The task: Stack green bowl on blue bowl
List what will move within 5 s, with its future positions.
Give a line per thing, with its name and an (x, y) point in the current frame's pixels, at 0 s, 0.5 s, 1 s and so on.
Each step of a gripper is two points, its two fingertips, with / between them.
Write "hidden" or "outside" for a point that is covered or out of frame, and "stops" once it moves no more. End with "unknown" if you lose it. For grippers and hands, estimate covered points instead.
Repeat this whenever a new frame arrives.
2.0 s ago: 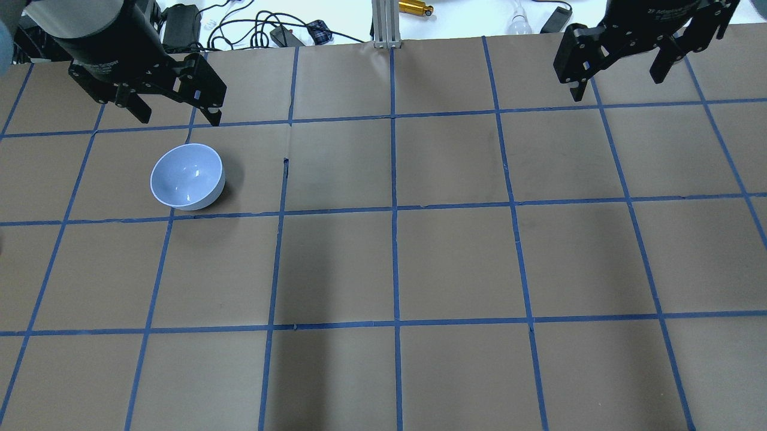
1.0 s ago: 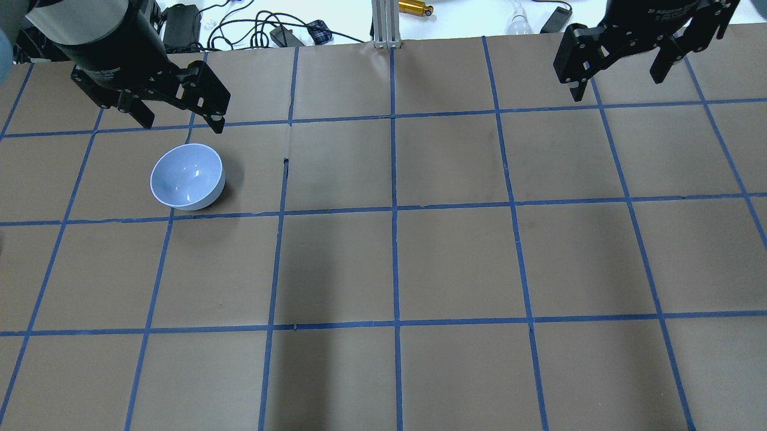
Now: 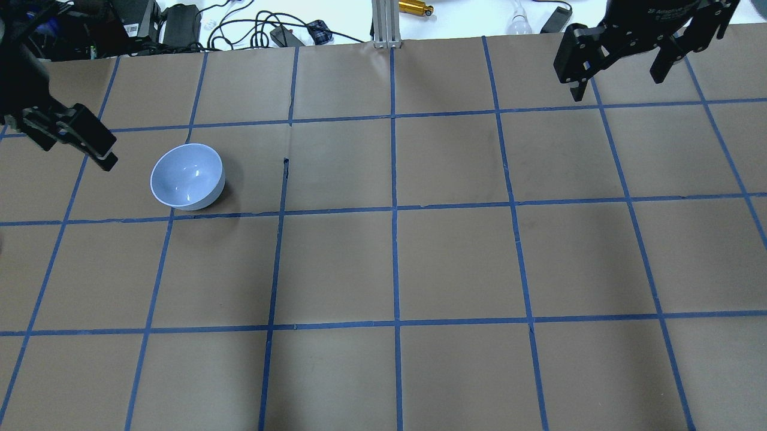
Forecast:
robot's left gripper: (55, 147)/(111, 165) outside/(22, 213) outside outside outside outside outside outside outside outside outside

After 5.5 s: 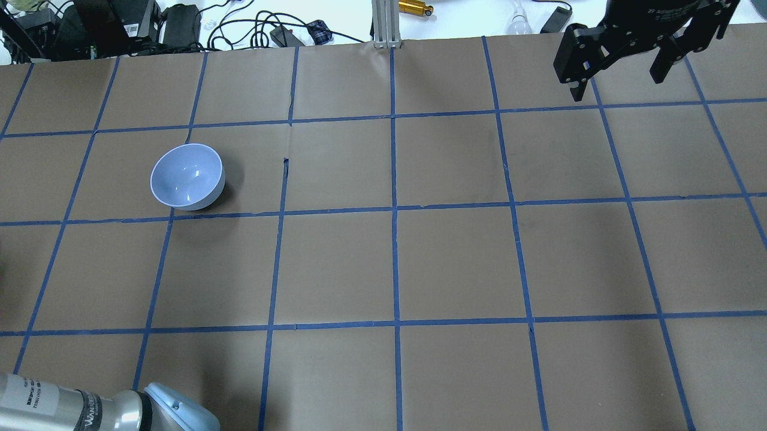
green bowl: hidden hidden hidden hidden (1, 147) (44, 137) (128, 116) (154, 128) (168, 146) (179, 162) (182, 169)
robot's left gripper: outside outside outside outside outside (10, 167)/(10, 169) (116, 149)/(115, 152) (164, 171)/(163, 173) (171, 189)/(170, 191) (169, 199)/(168, 201) (175, 192)/(168, 215)

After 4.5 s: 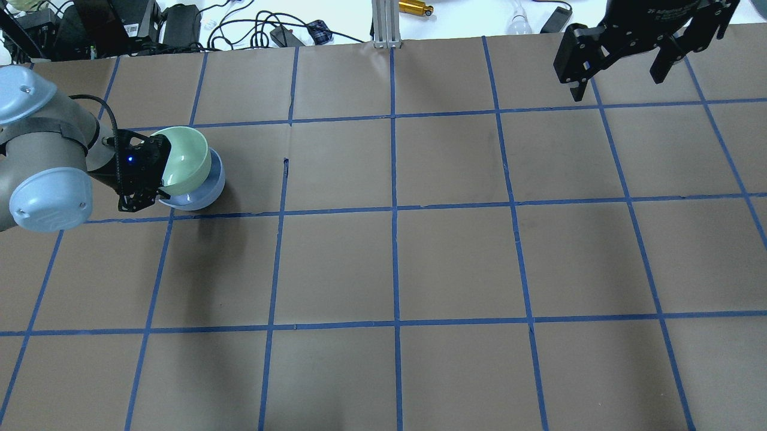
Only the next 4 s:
robot's left gripper: (169, 198)/(168, 200) (175, 192)/(168, 214) (165, 173)/(157, 216) (144, 142)/(147, 186) (148, 121)/(171, 159) (158, 125)/(199, 154) (167, 134)/(225, 148) (162, 141)/(225, 145) (162, 141)/(225, 145)

